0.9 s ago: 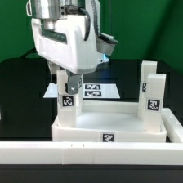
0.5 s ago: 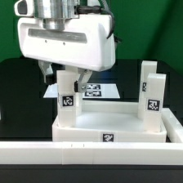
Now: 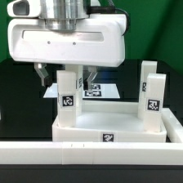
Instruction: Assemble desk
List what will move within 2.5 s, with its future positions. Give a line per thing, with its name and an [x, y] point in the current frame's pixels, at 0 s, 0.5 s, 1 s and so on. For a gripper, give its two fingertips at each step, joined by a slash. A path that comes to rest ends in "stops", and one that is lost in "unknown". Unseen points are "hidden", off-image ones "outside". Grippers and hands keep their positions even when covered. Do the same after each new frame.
white desk leg: [67, 99] [67, 99] [66, 99] [65, 99] [61, 98] [60, 98]
white desk top with legs: [111, 117] [111, 117] [110, 118] [109, 118] [107, 119] [106, 119]
gripper: [50, 86]/[84, 89] [49, 87]/[85, 88] [55, 88]/[76, 88] [58, 87]/[73, 88] [54, 85]/[67, 88] [51, 84]/[69, 88]

